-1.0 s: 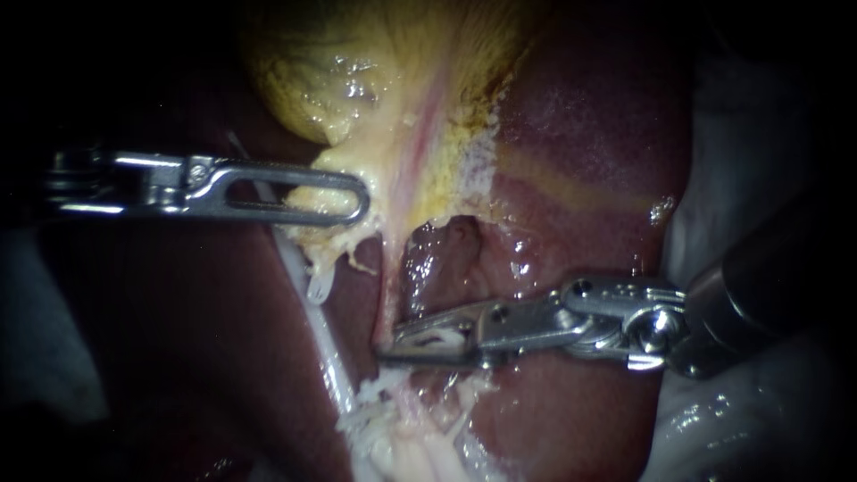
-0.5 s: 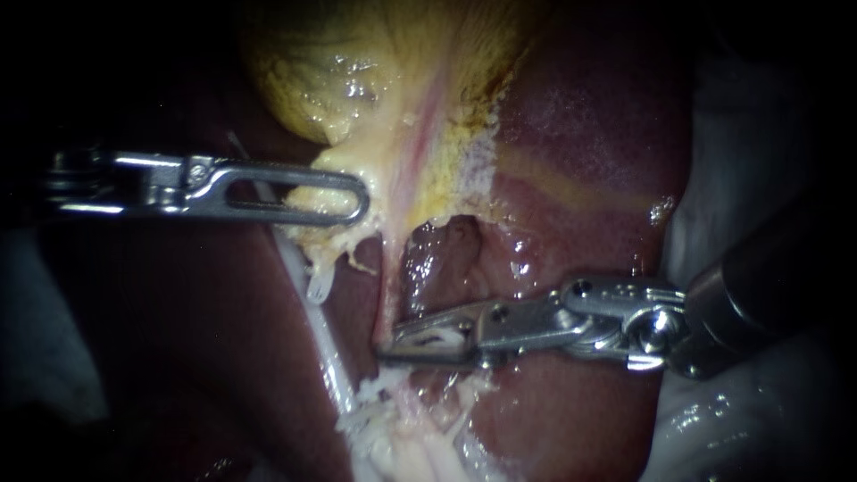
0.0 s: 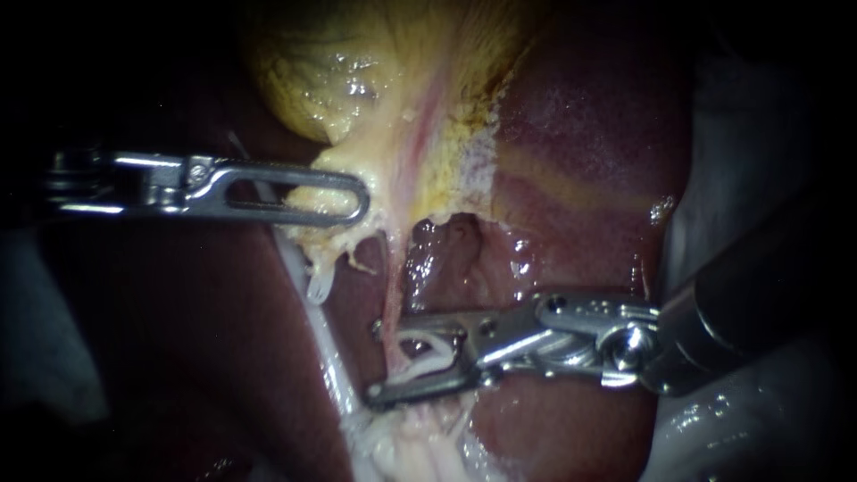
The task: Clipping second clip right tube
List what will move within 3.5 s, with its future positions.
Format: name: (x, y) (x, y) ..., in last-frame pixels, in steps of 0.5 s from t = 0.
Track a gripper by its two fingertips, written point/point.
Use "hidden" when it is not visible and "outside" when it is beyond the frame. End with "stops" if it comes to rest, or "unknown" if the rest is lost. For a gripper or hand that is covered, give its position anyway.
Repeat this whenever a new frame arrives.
white surgical clip: (416, 356) (415, 358) (408, 363) (409, 373) (410, 375) (408, 375) (401, 372) (400, 364)
right gripper: (376, 328)/(367, 399) (374, 330)/(365, 401) (366, 335)/(356, 407) (362, 348)/(360, 420) (361, 351)/(362, 421) (359, 356)/(360, 414) (352, 370)/(354, 386) (349, 359)/(349, 375)

